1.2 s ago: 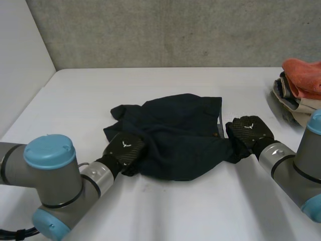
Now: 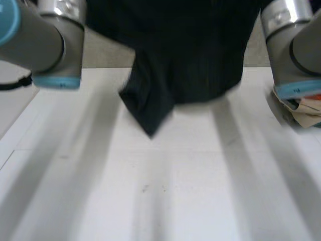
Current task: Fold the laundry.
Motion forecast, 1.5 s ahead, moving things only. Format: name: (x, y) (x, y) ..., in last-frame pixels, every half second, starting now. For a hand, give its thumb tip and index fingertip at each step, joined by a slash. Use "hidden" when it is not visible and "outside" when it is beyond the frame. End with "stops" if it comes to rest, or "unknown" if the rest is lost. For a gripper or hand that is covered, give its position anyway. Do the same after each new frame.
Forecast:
dark navy shorts: (173, 43) (169, 84) (178, 147) (183, 158)
left robot hand: outside (113, 75)/(109, 65) (129, 145)/(123, 135) (141, 141)/(134, 130)
right robot hand: outside (221, 78)/(221, 68) (226, 158)/(226, 147) (231, 156)/(231, 144)

